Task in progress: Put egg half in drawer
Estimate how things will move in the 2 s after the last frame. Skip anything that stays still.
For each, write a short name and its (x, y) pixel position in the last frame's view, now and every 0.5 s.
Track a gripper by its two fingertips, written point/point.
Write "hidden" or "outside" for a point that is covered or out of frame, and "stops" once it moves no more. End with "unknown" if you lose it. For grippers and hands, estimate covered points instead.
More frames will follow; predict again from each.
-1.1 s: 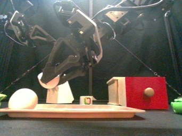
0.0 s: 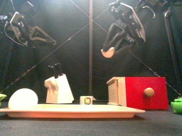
white egg half: (108, 53) (130, 65) (136, 72) hidden hidden
right gripper: (104, 51)/(112, 55) (127, 62)/(135, 68) (133, 70)/(140, 74) (132, 73)/(142, 80) (132, 74)/(143, 81)

